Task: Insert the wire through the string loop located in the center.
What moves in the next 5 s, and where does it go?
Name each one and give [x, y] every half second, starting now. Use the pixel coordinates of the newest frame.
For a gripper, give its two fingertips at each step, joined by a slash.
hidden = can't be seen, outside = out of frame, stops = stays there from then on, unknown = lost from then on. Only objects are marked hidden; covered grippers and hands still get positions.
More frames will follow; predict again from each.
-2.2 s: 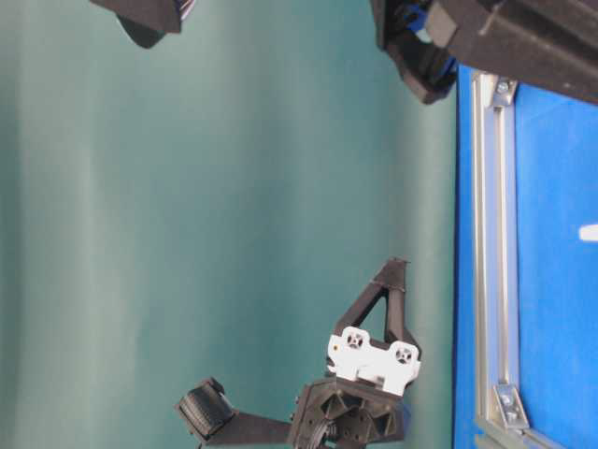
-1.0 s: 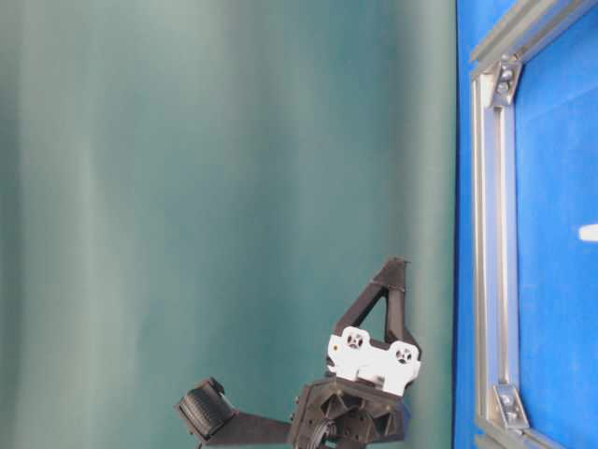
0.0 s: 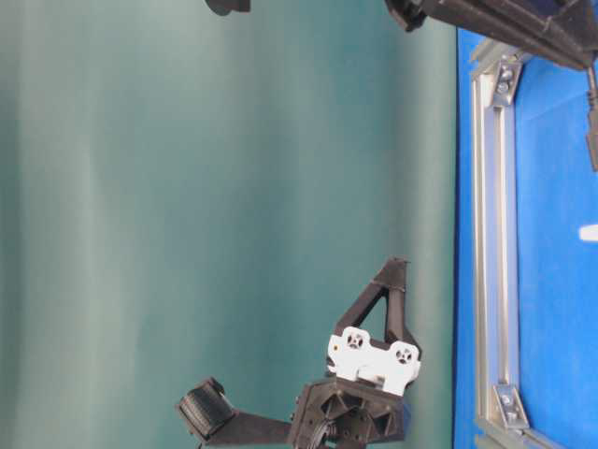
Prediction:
black wire with USB plug: [592, 125] [592, 127] [592, 128] [592, 128] [592, 128] [593, 135] [596, 163] hidden hidden hidden hidden
left gripper: [404, 260]/[406, 261] [404, 260]/[406, 261] [404, 260]/[406, 261] [404, 260]/[406, 261] [404, 260]/[406, 261] [404, 260]/[406, 261] [404, 260]/[406, 261] [404, 260]/[406, 261] [404, 260]/[407, 261] [420, 261]/[423, 262] [459, 269]/[466, 271]
right gripper: [585, 67]/[593, 62] [585, 69]/[594, 63] [586, 70]/[594, 64] [586, 70]/[594, 65] [586, 70]/[594, 65] [588, 74]/[595, 69] [596, 109]/[596, 103] [596, 192]/[596, 186] [596, 223]/[596, 217] stops

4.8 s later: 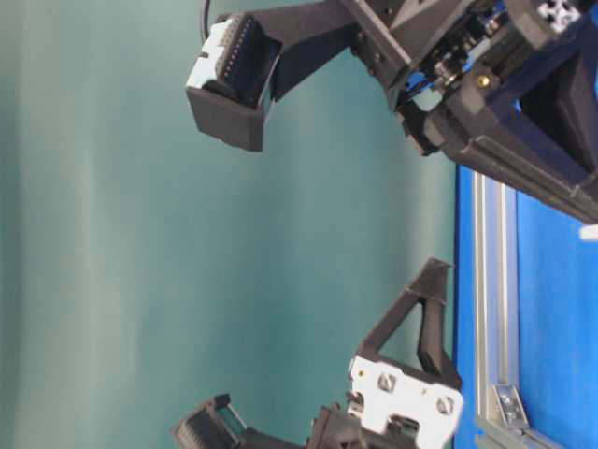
left gripper: [443, 263]/[448, 265] [486, 279]/[496, 282] [518, 294]/[532, 301] [536, 289]/[564, 307] [554, 283]/[596, 313] [578, 283]/[596, 318] [596, 283]/[596, 322] [596, 284]/[596, 315] [596, 285]/[596, 308] [596, 287]/[596, 300] [596, 288]/[596, 296]

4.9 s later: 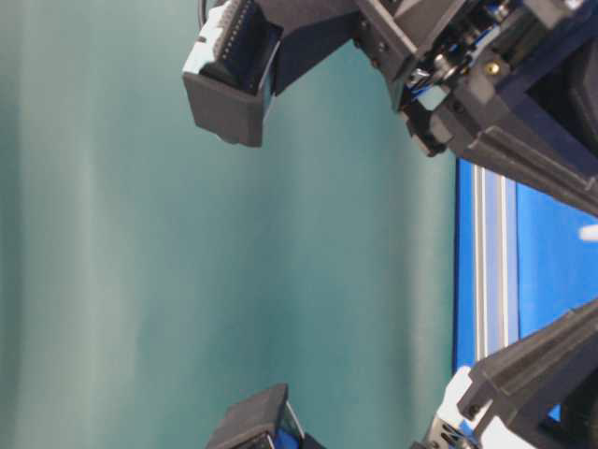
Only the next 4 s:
right gripper: [596, 223]/[596, 216] [591, 231]/[596, 183] [592, 230]/[596, 182] [596, 225]/[596, 172] [596, 218]/[596, 163] [596, 215]/[596, 159] [596, 216]/[596, 160] [566, 206]/[596, 151] [510, 195]/[576, 146]

